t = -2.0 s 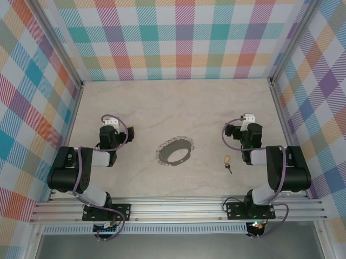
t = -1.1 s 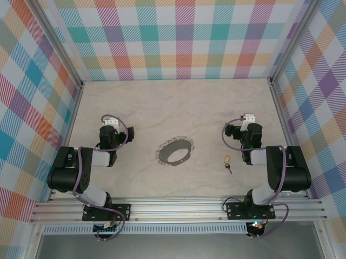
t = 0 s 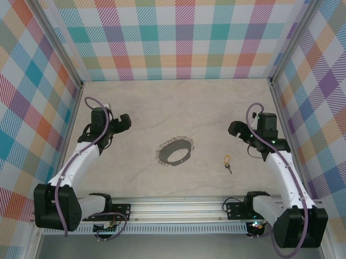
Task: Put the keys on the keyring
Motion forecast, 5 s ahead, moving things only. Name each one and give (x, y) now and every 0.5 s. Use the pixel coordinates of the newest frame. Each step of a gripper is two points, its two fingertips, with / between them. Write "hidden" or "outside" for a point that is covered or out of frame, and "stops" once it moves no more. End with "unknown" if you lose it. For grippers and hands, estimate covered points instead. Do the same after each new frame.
robot's left gripper: (108, 124)/(126, 119) (121, 141)/(137, 134) (134, 147)/(151, 140) (137, 145)/(153, 137) (141, 143)/(158, 136) (142, 143)/(159, 136) (143, 143)/(160, 135) (144, 141)/(161, 134) stops
robot's right gripper: (232, 127)/(247, 135) (223, 149)/(235, 157) (206, 152)/(216, 156) (196, 146)/(202, 148) (191, 145)/(197, 146) (188, 147)/(192, 148) (189, 149)/(196, 150) (186, 145)/(193, 147) (188, 148)/(193, 149) (189, 149)/(193, 150) (190, 149)/(192, 150)

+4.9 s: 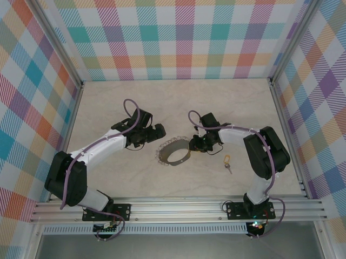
metal keyring plate with small rings: (175, 151) (177, 144) (183, 138) (187, 125) (186, 115) (186, 117) (186, 113) (186, 113) (186, 110) (186, 107) (185, 106)
robot's left gripper: (144, 140)/(162, 133) (145, 136)/(162, 129) (152, 116)/(169, 110) (166, 101)/(178, 97) (175, 94)/(182, 93) (180, 89)/(184, 88) (181, 91)/(184, 90) (183, 90)/(186, 89) (184, 87)/(186, 86) (185, 87)/(188, 86) (189, 84)/(190, 84)
robot's right gripper: (190, 149)/(193, 150) (192, 148)/(192, 148) (190, 122)/(190, 122) (192, 110)/(192, 110) (188, 98)/(188, 98) (188, 99)/(188, 99) (188, 96)/(188, 96) (188, 92)/(188, 92) (188, 89)/(188, 89) (188, 86)/(188, 86) (189, 85)/(189, 85)

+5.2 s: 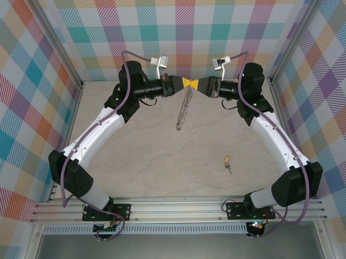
metal keyring plate with small rings: (184, 107) (196, 101) (188, 100) (189, 103) (195, 98) (191, 100) (194, 96) (195, 91) (196, 85) (194, 85) (191, 86)
robot's left gripper: (190, 83)/(190, 83) (191, 83)/(191, 83) (191, 80)/(191, 80) (190, 78)/(190, 78) (192, 78)/(192, 78) (193, 78)/(193, 78) (194, 75)/(194, 75) (190, 66)/(193, 68) (188, 64)/(192, 65) (189, 59)/(191, 60) (191, 59)/(194, 59)
robot's right gripper: (190, 84)/(190, 84) (205, 77)/(207, 79) (205, 80)/(207, 82) (206, 79)/(207, 80) (199, 76)/(200, 76) (196, 76)/(196, 76) (196, 77)/(196, 77) (197, 71)/(197, 71) (202, 64)/(202, 64) (204, 60)/(204, 60) (198, 62)/(198, 62)

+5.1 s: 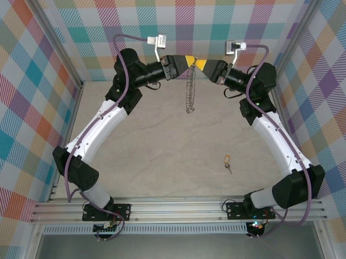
metal keyring plate with small rings: (191, 86) (191, 87) (192, 88) (193, 91) (195, 97) (196, 98) (196, 98) (195, 94) (193, 87) (197, 77) (198, 74)
robot's left gripper: (192, 59)/(194, 59) (193, 59)/(194, 59) (193, 58)/(193, 58) (197, 62)/(197, 62) (197, 71)/(197, 71) (197, 71)/(197, 71) (197, 71)/(197, 71) (194, 66)/(196, 69) (182, 58)/(187, 56) (190, 51)/(192, 50) (194, 53)/(195, 51)
robot's right gripper: (197, 62)/(197, 62) (196, 63)/(196, 63) (195, 61)/(195, 61) (205, 61)/(206, 61) (205, 65)/(205, 65) (203, 71)/(203, 72) (199, 73)/(199, 73) (198, 72)/(198, 72) (201, 63)/(201, 63) (203, 51)/(203, 51) (203, 50)/(203, 50)

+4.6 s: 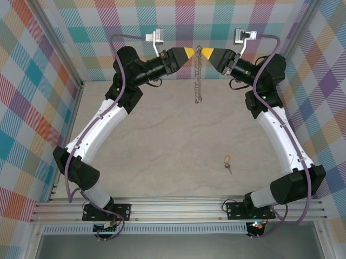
metal keyring plate with small rings: (198, 74) (198, 74) (198, 76) (201, 79) (202, 84) (194, 96) (195, 96) (195, 95) (195, 95) (194, 97) (199, 86)
robot's left gripper: (192, 53)/(194, 51) (194, 52)/(195, 51) (199, 55)/(200, 54) (199, 54)/(199, 54) (200, 60)/(200, 60) (196, 74)/(196, 74) (196, 77)/(196, 77) (197, 78)/(197, 78) (197, 78)/(197, 78) (192, 69)/(194, 71) (183, 58)/(191, 59)
robot's right gripper: (203, 51)/(203, 51) (203, 50)/(203, 50) (203, 51)/(203, 51) (203, 52)/(203, 52) (216, 55)/(217, 57) (216, 68)/(217, 68) (204, 75)/(205, 74) (202, 74)/(202, 74) (199, 75)/(200, 75) (200, 73)/(200, 73) (202, 60)/(202, 60)

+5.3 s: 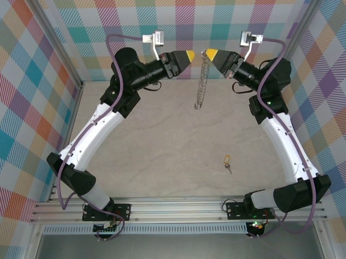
metal keyring plate with small rings: (203, 80) (201, 73) (196, 76) (193, 79) (194, 78) (194, 83) (192, 97) (195, 102) (197, 102) stops
robot's left gripper: (189, 54)/(193, 53) (191, 51)/(194, 50) (193, 51)/(196, 50) (194, 52)/(196, 51) (195, 53)/(196, 53) (196, 57)/(196, 57) (195, 72)/(195, 72) (197, 80)/(197, 80) (198, 79)/(199, 79) (199, 79)/(200, 79) (199, 76)/(200, 79)
robot's right gripper: (208, 51)/(208, 51) (208, 48)/(208, 48) (202, 50)/(202, 50) (199, 51)/(199, 51) (199, 51)/(199, 51) (202, 54)/(203, 56) (216, 63)/(218, 63) (207, 74)/(207, 72) (202, 76)/(202, 75) stops

